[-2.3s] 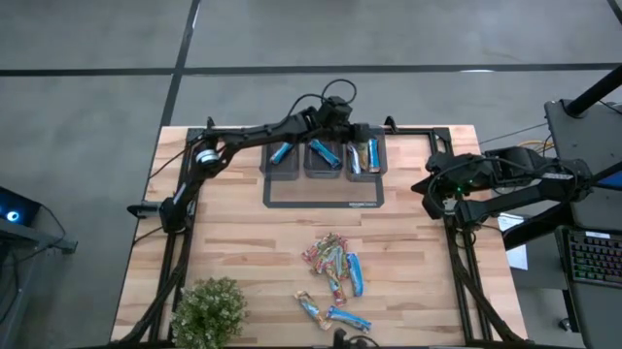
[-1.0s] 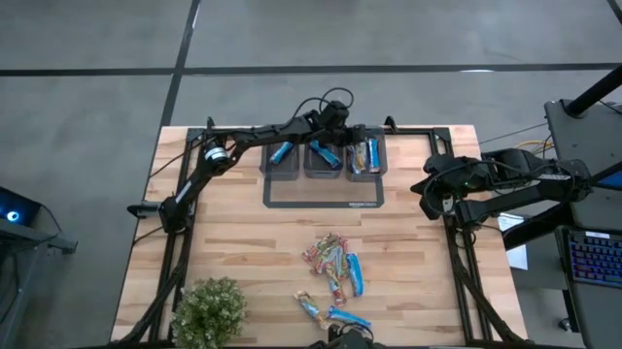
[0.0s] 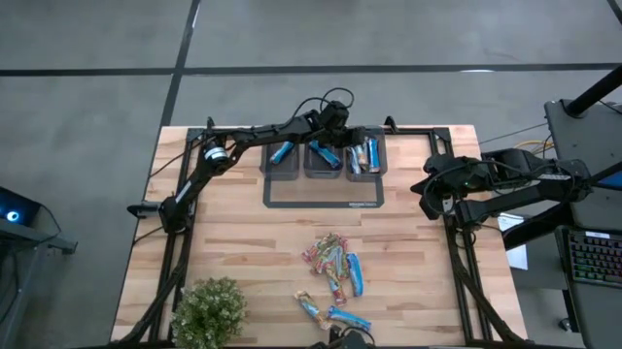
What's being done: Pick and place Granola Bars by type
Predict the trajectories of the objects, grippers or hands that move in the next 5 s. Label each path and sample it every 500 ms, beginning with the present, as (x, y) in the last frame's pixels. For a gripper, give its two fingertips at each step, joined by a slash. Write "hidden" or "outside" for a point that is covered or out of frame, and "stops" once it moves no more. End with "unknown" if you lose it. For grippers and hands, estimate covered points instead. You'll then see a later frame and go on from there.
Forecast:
robot's left gripper: (356, 143)/(361, 142) (359, 142)/(360, 142) (365, 141)/(365, 141) (368, 145)/(368, 145) (370, 167)/(370, 167) (361, 194)/(361, 194) (349, 215)/(349, 215) (314, 209)/(314, 209) (285, 204)/(285, 204) (282, 206)/(282, 206) (280, 208)/(280, 208)
robot's right gripper: (410, 189)/(411, 189) (410, 190)/(410, 190) (410, 190)/(410, 190) (410, 189)/(410, 189) (407, 188)/(407, 188) (399, 191)/(399, 191) (387, 197)/(387, 197) (381, 202)/(381, 202) (371, 208)/(371, 208) (359, 241)/(359, 241) (353, 273)/(354, 271)

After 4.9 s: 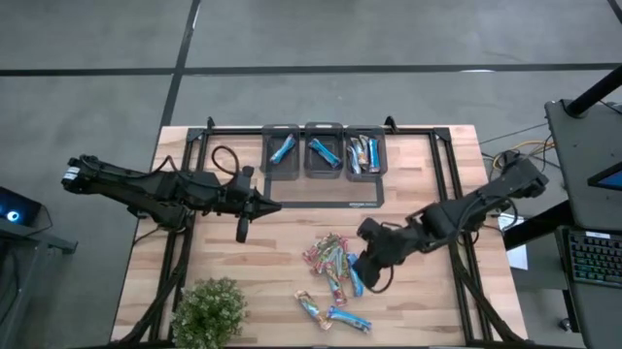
robot's right gripper: (353, 268)/(354, 267) (364, 275)/(369, 272) (357, 279)/(370, 274) (354, 281)/(369, 275) (351, 278)/(366, 271) (349, 280)/(363, 274) (348, 283)/(361, 277) (350, 283)/(363, 277) (350, 283)/(362, 277) stops

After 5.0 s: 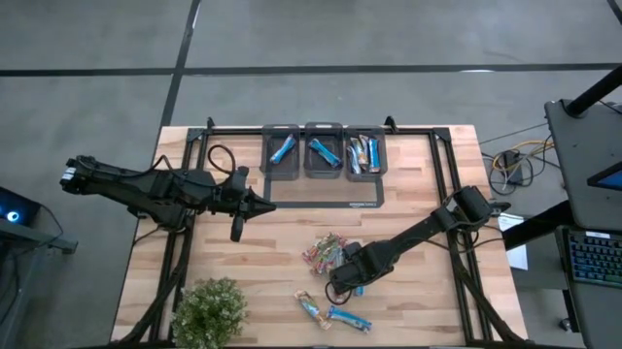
blue granola bar: (355, 274) (355, 274) (355, 267) (351, 248) (345, 220) (342, 180) (336, 148) (329, 138) (322, 137) (319, 147) (317, 160)
robot's right gripper: (353, 281)/(358, 279) (354, 280)/(358, 278) (357, 275)/(361, 274) (349, 256)/(353, 254) (341, 225)/(344, 223) (338, 188)/(341, 186) (333, 154)/(336, 153) (324, 138)/(327, 138) (316, 139)/(319, 139) (323, 141)/(327, 140) (323, 143)/(329, 141)

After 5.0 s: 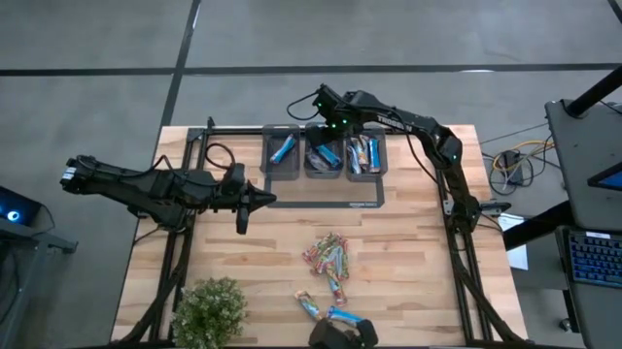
robot's left gripper: (276, 198)/(276, 198) (276, 197)/(276, 197) (276, 197)/(276, 197) (276, 197)/(276, 198) (276, 198)/(276, 198) (276, 198)/(276, 198) (278, 206)/(278, 206) (290, 212)/(288, 220) (306, 223)/(302, 240) (311, 261)/(301, 276) (304, 290)/(292, 304)
robot's right gripper: (323, 143)/(329, 141) (321, 149)/(328, 146) (326, 154)/(327, 153) (331, 162)/(331, 162) (342, 190)/(342, 190) (351, 218)/(351, 218) (368, 230)/(368, 230) (370, 227)/(370, 227) (373, 226)/(373, 226) stops

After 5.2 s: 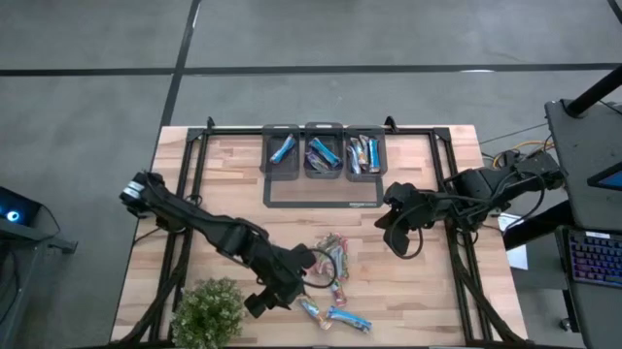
robot's left gripper: (303, 295)/(290, 308) (308, 294)/(295, 305) (314, 299)/(303, 310) (312, 298)/(302, 308) (311, 295)/(301, 305) (307, 292)/(297, 302) (309, 297)/(299, 308) stops

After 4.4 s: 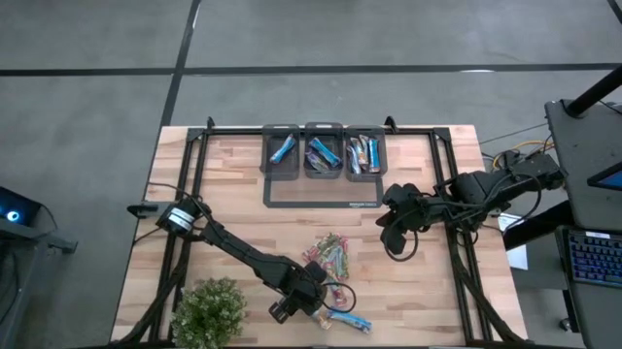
tan and blue granola bar: (312, 309) (312, 309) (312, 309) (312, 309) (311, 310) (310, 311) (313, 310) (322, 303) (333, 286) (350, 248) (358, 212)
robot's left gripper: (309, 297)/(300, 308) (309, 297)/(300, 307) (308, 298)/(300, 307) (308, 298)/(300, 307) (305, 300)/(300, 306) (304, 302)/(299, 307) (304, 302)/(300, 307) (312, 295)/(308, 300) (326, 275)/(322, 281) (338, 238)/(335, 244) (345, 204)/(344, 210)
robot's right gripper: (377, 223)/(377, 223) (377, 223)/(377, 223) (377, 223)/(377, 223) (377, 223)/(377, 223) (377, 223)/(377, 223) (377, 222)/(377, 222) (378, 221)/(378, 221) (386, 213)/(386, 213) (402, 202)/(402, 202) (404, 204)/(404, 203) (424, 205)/(424, 205)

